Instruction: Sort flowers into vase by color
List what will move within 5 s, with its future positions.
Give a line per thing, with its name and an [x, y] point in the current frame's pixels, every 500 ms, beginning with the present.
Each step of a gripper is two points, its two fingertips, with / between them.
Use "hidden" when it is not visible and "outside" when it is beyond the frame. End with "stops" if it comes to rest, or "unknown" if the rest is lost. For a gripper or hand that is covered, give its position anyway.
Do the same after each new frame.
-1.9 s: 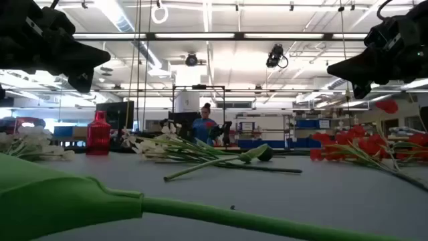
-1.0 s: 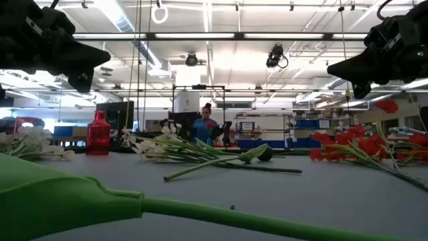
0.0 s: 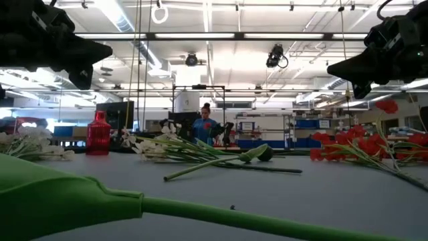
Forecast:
red flower bunch: [371, 149] [371, 149] [371, 149] [371, 149] [371, 149] [371, 149] [355, 139] [315, 115] [276, 90] [235, 40] [211, 10]
robot's left gripper: [112, 52]/[111, 50] [113, 41]/[112, 38] [117, 43]/[116, 40] [126, 34]/[126, 32] [124, 25]/[124, 23] [127, 41]/[127, 39] [112, 76]/[115, 66] [109, 79]/[111, 70] [139, 45]/[139, 31] [174, 30]/[173, 13] [196, 23]/outside
robot's right gripper: [327, 72]/[326, 74] [324, 53]/[324, 55] [317, 55]/[317, 59] [289, 49]/[292, 59] [304, 79]/[315, 85] [362, 102]/[396, 106] [360, 161]/[416, 166] [366, 163]/[371, 163] [269, 94]/[270, 95] [207, 17]/[208, 19] outside

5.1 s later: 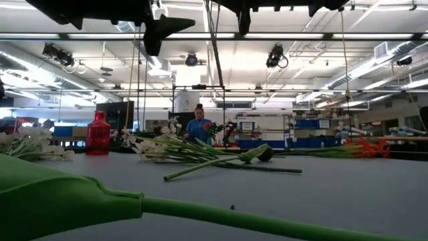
red flower bunch: [211, 10] [195, 5] [154, 3] [140, 3] [125, 3] [113, 3] [110, 5] [107, 6] [69, 5] hidden hidden
robot's left gripper: [198, 22]/outside [206, 11]/outside outside outside outside outside outside outside outside outside outside

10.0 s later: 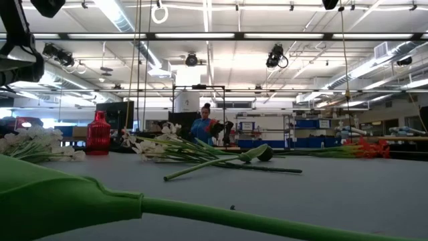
dark flower with green stem: [231, 159] [231, 159] [231, 159] [231, 159] [231, 159] [231, 159] [225, 126] [210, 20] [186, 9] [183, 8] [168, 9]
robot's left gripper: outside outside outside [111, 12]/outside [133, 37]/[130, 22] [141, 60]/[139, 48] [150, 54]/[150, 40] [171, 14]/outside outside outside outside
robot's right gripper: outside outside [246, 17]/[249, 25] [249, 107]/[256, 113] [250, 148]/[268, 160] [247, 159]/[256, 166] [217, 108]/[217, 109] [211, 8]/[211, 10] outside outside outside

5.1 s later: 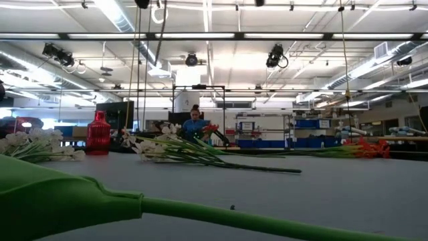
dark flower with green stem: [165, 9] [140, 9] [111, 9] [69, 8] [17, 7] hidden hidden hidden hidden hidden hidden

